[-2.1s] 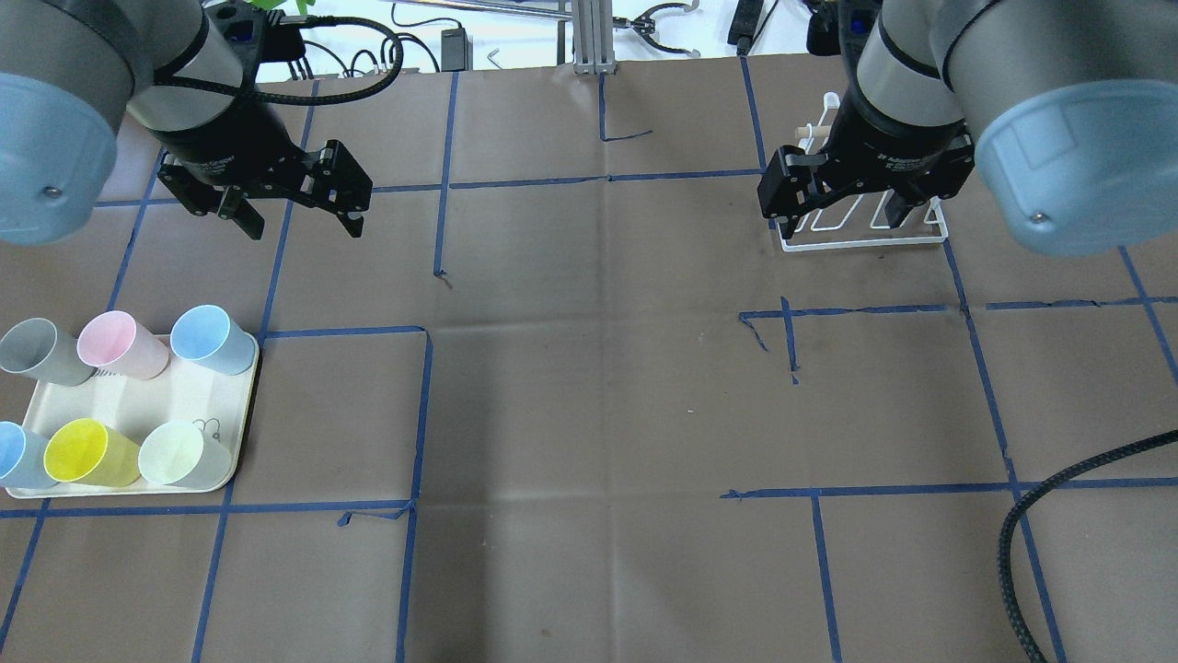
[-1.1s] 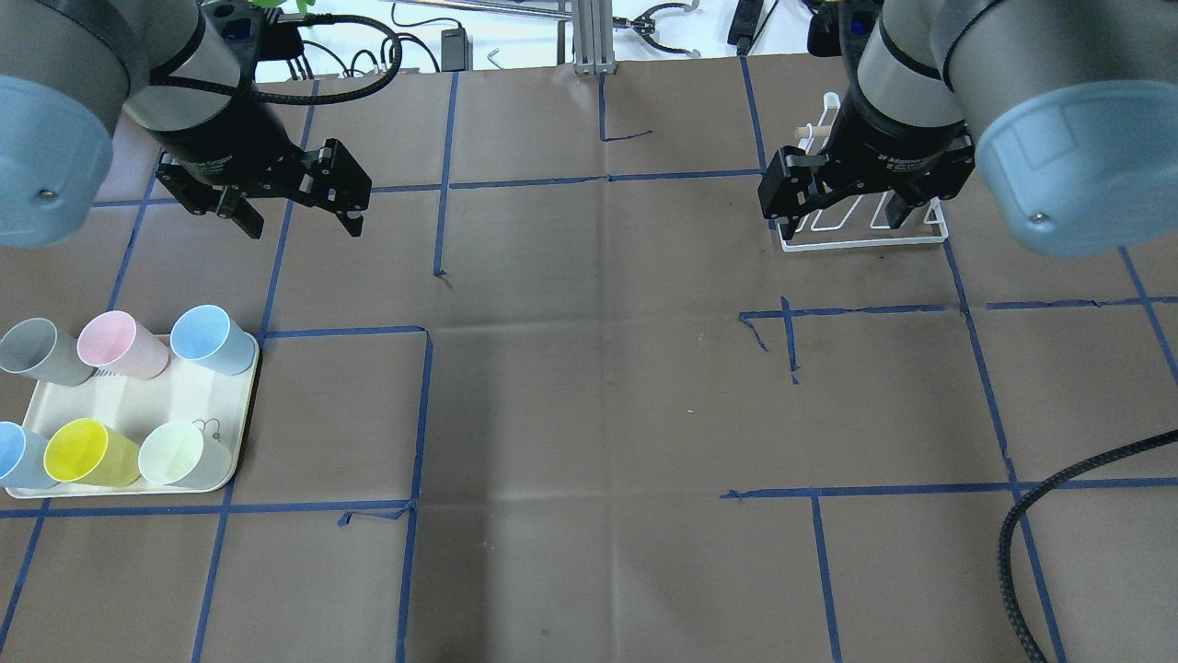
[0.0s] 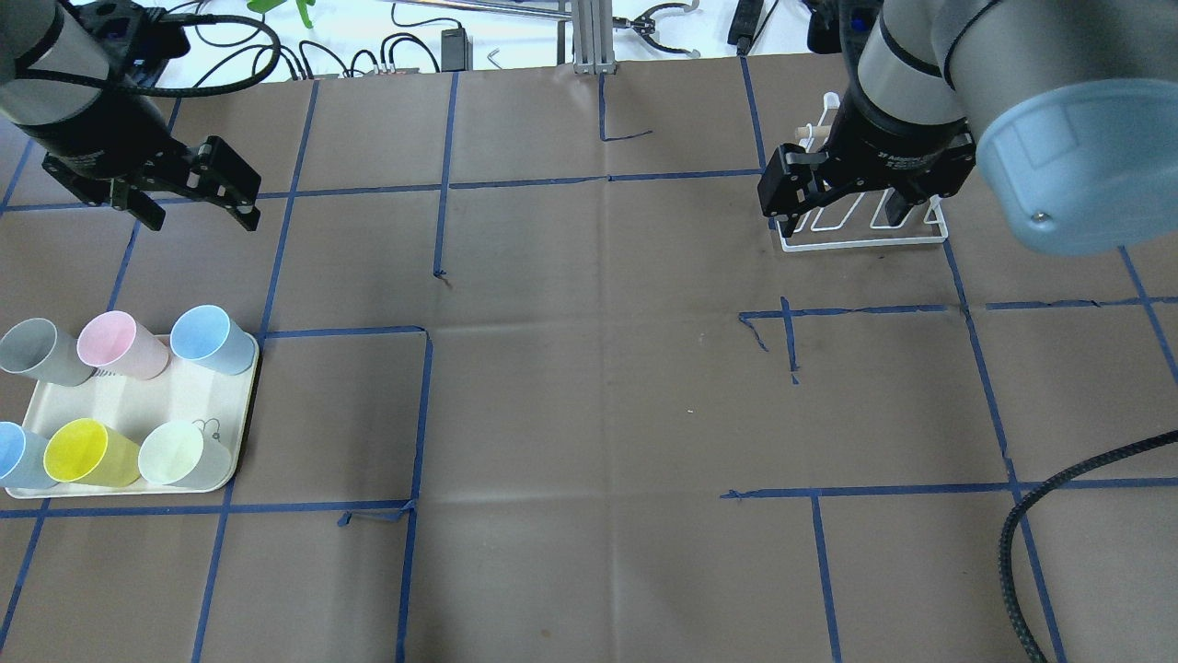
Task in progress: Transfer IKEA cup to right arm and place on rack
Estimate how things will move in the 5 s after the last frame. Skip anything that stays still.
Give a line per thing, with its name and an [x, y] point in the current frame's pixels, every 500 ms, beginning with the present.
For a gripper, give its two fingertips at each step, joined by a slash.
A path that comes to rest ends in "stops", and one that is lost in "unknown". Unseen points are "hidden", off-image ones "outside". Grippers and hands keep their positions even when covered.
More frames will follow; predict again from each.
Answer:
light blue cup: [213, 341] [213, 341] [213, 341] [213, 341] [213, 341] [213, 341] [208, 343] [177, 310] [120, 240] [205, 154] [338, 104]
robot's left gripper: [167, 224]/[255, 224] [113, 242]/[193, 244] [150, 273]/[221, 276] [187, 309]/[253, 311] [195, 334]/[258, 334] [193, 337]/[254, 335] [213, 334]/[236, 334] [201, 307]/[203, 307] [135, 224]/[136, 224] [205, 137]/[207, 138] [352, 67]/[354, 67]
robot's right gripper: [787, 229]/[883, 220] [783, 223]/[879, 214] [780, 212]/[876, 203] [778, 193]/[873, 185] [767, 179]/[861, 171] [734, 140]/[822, 138] [693, 122]/[769, 148] [663, 76]/[718, 135] [645, 22]/[674, 109] outside/[662, 89] outside/[656, 89]

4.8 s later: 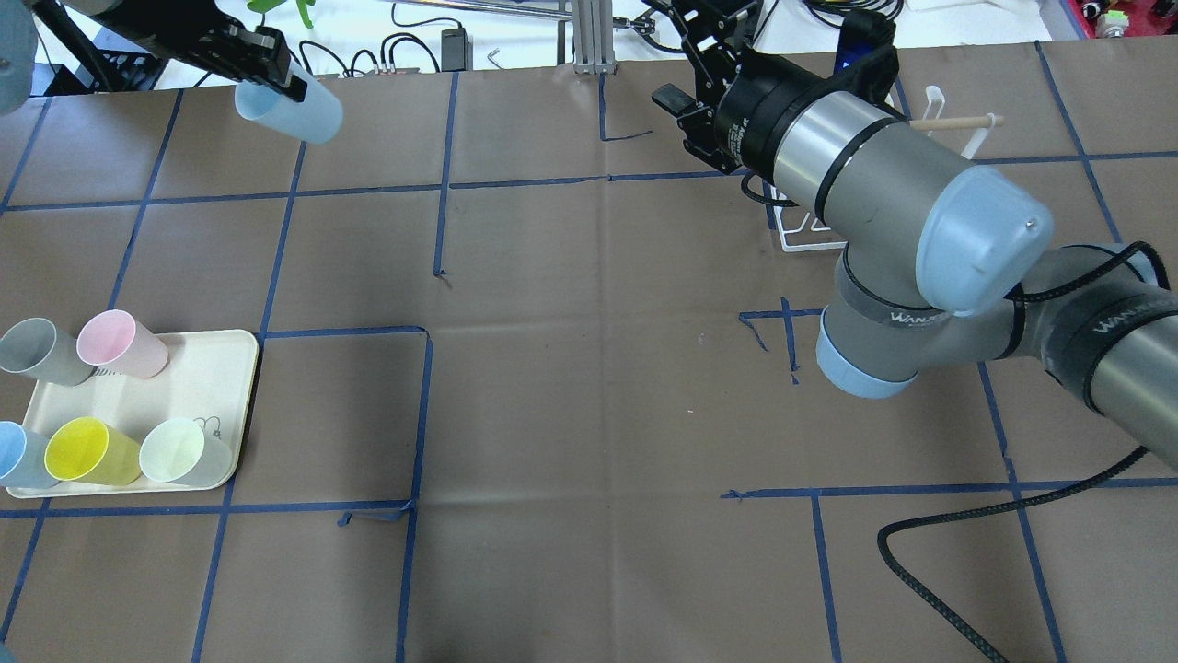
light blue cup: [289, 107] [412, 99] [519, 102] [551, 137] [555, 141] [556, 142] [556, 142] [554, 141] [551, 140] [567, 130] [600, 110]
robot's left gripper: [298, 94]/[299, 94] [428, 63]/[430, 64] [529, 117]/[530, 118] [556, 160]/[558, 161] [559, 163]/[560, 164] [559, 160]/[560, 161] [559, 160]/[560, 161] [559, 160]/[560, 161] [555, 153]/[557, 155] [520, 142]/[563, 162] [445, 126]/[494, 141]
robot's right gripper: outside/[658, 86] [646, 11]/[655, 99] [648, 30]/[657, 115] [660, 56]/[664, 141] [625, 88]/[631, 174] [590, 97]/[597, 183] [557, 92]/[567, 174] [550, 100]/[559, 166] [549, 103]/[558, 164] [550, 101]/[559, 162] [600, 70]/[609, 131]

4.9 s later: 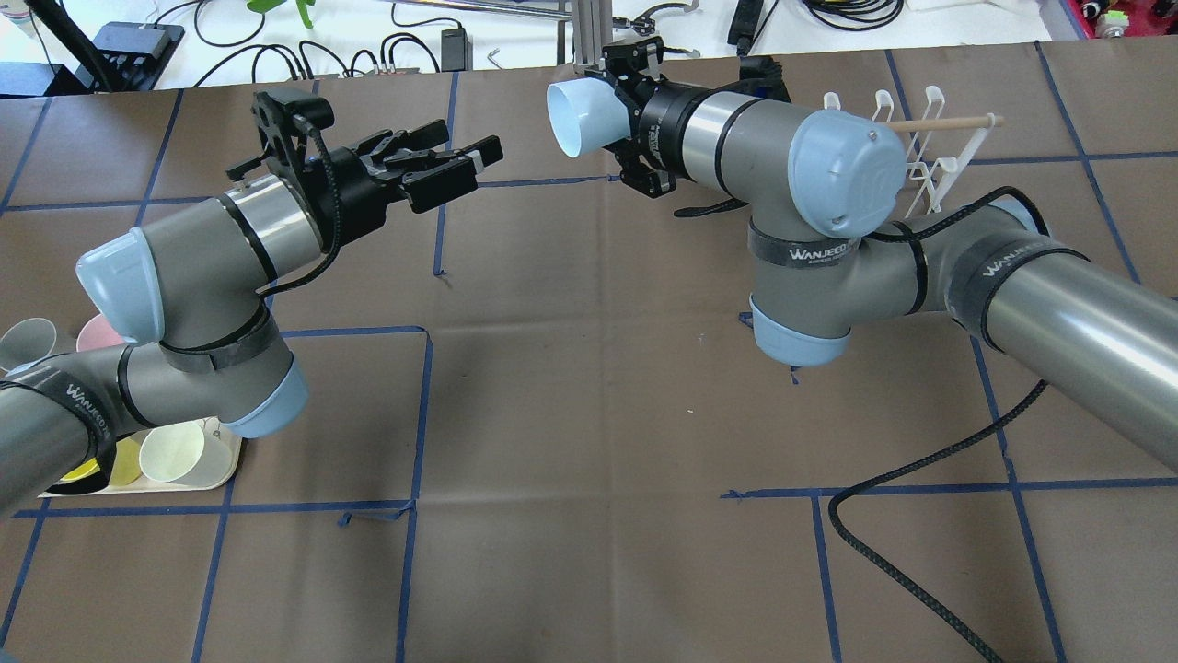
light blue cup: [593, 116] [667, 53] [739, 16] [803, 7] [837, 14] [846, 35] [849, 55] [837, 74] [823, 107] [815, 124] [817, 121]
robot's left gripper: [451, 127]/[501, 143] [396, 100]/[448, 101] [366, 81]/[431, 65] [319, 144]/[398, 134] [255, 184]/[348, 180] [168, 264]/[261, 264] [104, 367]/[191, 367] [89, 415]/[170, 414] [138, 429]/[213, 429] [168, 444]/[237, 444] [175, 449]/[241, 449]
robot's right gripper: [592, 75]/[600, 136] [658, 5]/[679, 61] outside outside outside outside/[890, 1] [830, 35]/[882, 38] [816, 55]/[867, 57] [810, 67]/[860, 70] [802, 67]/[869, 73] [812, 31]/[883, 38]

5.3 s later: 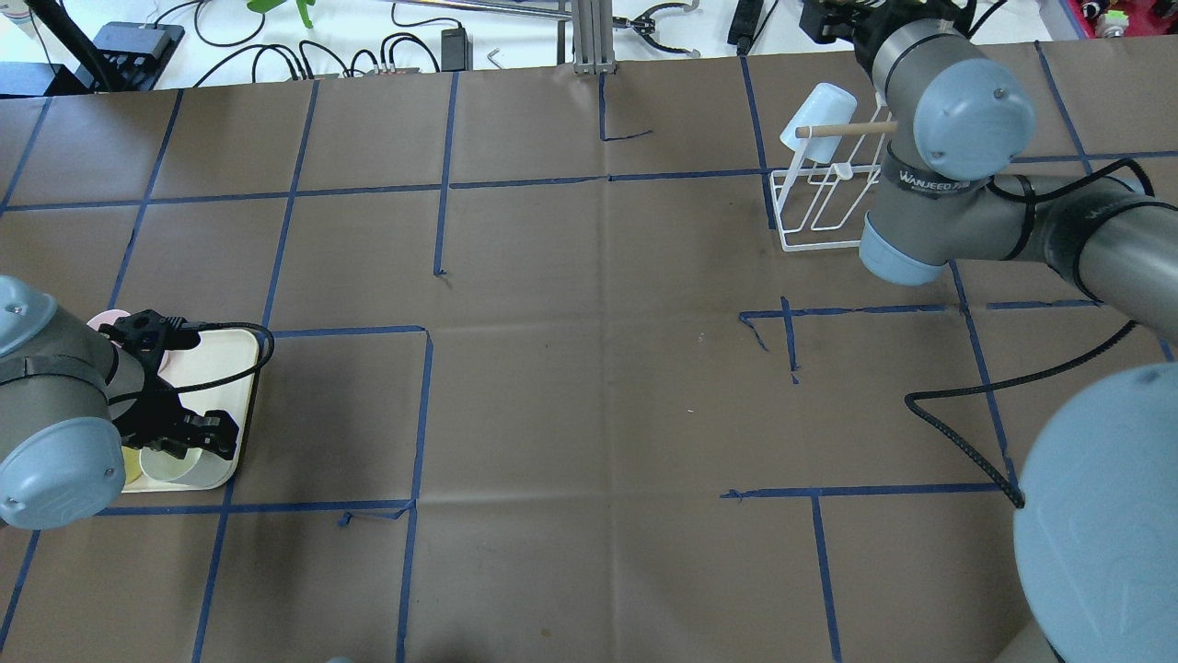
white cup: [186, 455] [166, 441] [162, 363] [191, 237] [239, 151] [317, 125] [395, 98] [451, 101] [498, 116] [521, 122] [527, 124]
robot's left gripper: [182, 450]/[235, 450] [198, 443]/[203, 443] [142, 382]/[144, 382] [145, 245]/[147, 245] [261, 114]/[263, 114] [339, 43]/[341, 44] [405, 88]/[407, 89] [458, 133]/[459, 134] [518, 151]/[519, 152] [523, 143]/[524, 144] [533, 149]/[534, 151]
robot's right gripper: [822, 1]/[898, 8] outside outside/[794, 38] [684, 15]/[713, 94] [686, 21]/[694, 113] [689, 34]/[695, 126] [684, 44]/[691, 134] [646, 73]/[657, 161] [615, 102]/[619, 193] [599, 108]/[605, 198] [564, 86]/[574, 175]

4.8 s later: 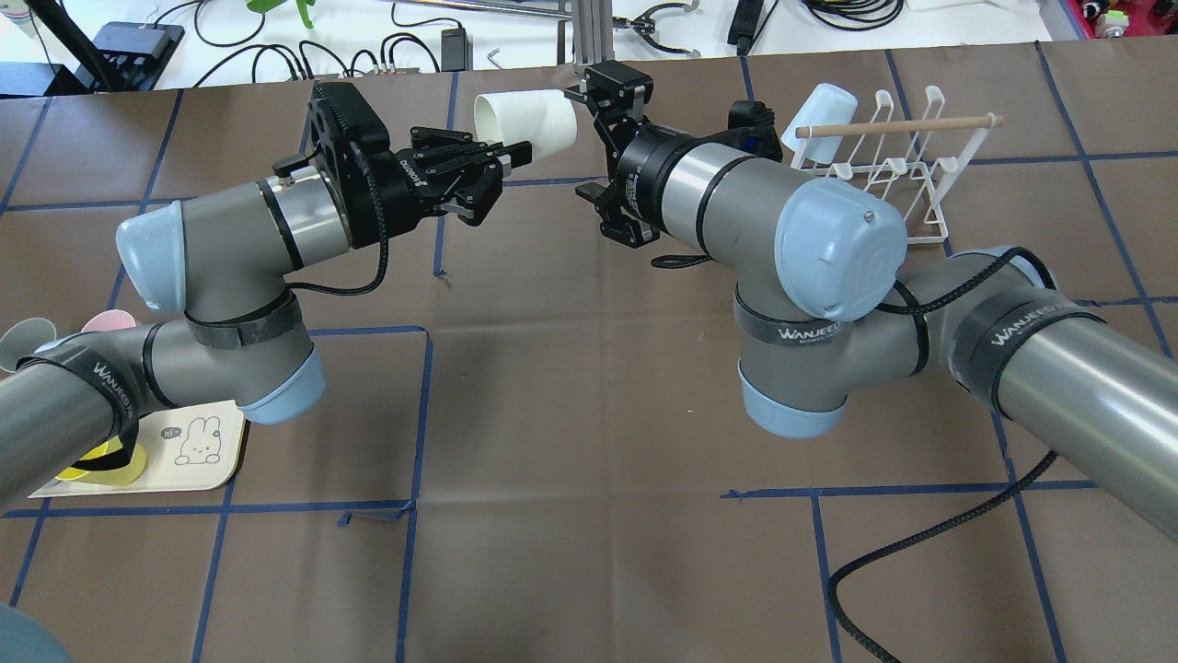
white cup: [525, 123] [530, 125] [530, 125] [530, 125] [526, 126] [525, 127] [534, 122] [582, 91] [705, 47] [822, 21] [893, 28]
robot's left gripper: [529, 147]/[531, 149] [535, 150]/[536, 152] [535, 150]/[536, 152] [535, 150]/[536, 151] [534, 149]/[536, 150] [522, 136]/[541, 154] [476, 118]/[522, 158] [379, 91]/[427, 120] [322, 65]/[380, 71] [319, 68]/[389, 65] [290, 162]/[372, 157]
robot's right gripper: [575, 95]/[584, 184] [552, 80]/[563, 166] [545, 78]/[556, 162] [536, 78]/[548, 157] [532, 89]/[541, 148] [531, 90]/[540, 148] [532, 88]/[541, 146] [586, 52]/[593, 111] outside/[723, 42] outside/[853, 4] outside

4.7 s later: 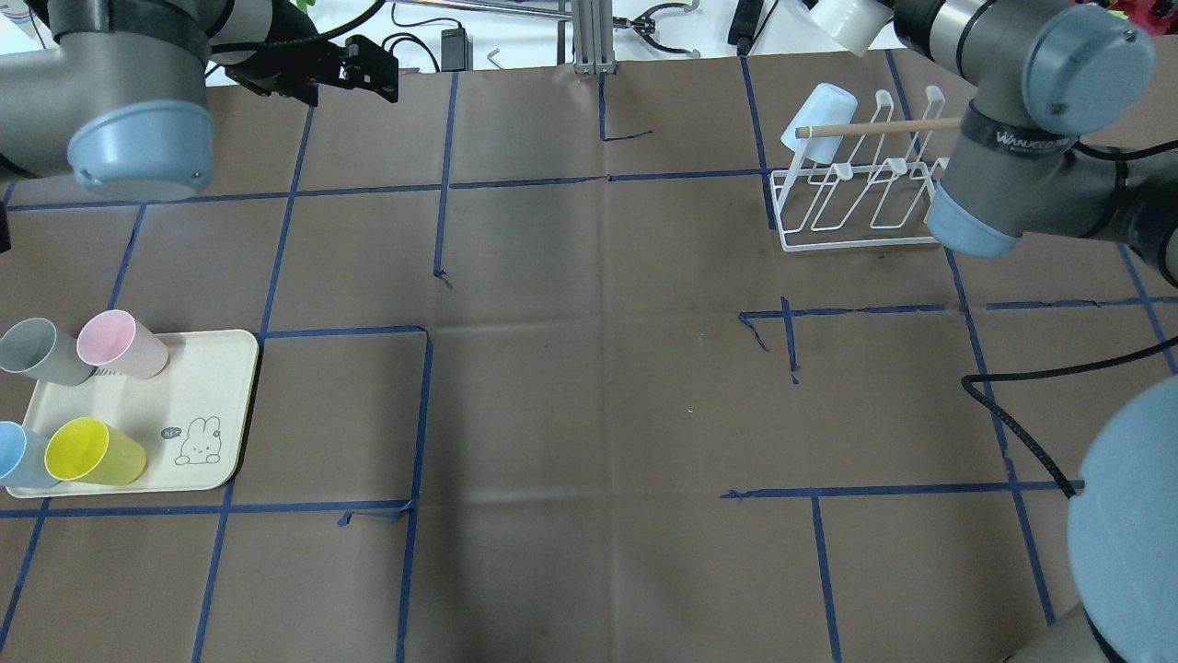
white cup: [854, 17] [909, 32] [964, 48] [963, 57] [953, 70] [939, 89] [925, 108] [917, 120] stops
robot's left gripper: [318, 94]/[391, 90] [275, 188]/[360, 183] [269, 226]/[357, 217] stops
robot's right gripper: outside outside [947, 8]/[1001, 5] [945, 22]/[998, 18] [932, 29]/[983, 25] [915, 49]/[965, 46] [904, 54]/[974, 50] [921, 8]/[998, 2] [887, 4]/outside [847, 41]/[929, 35] [861, 137]/[956, 140]

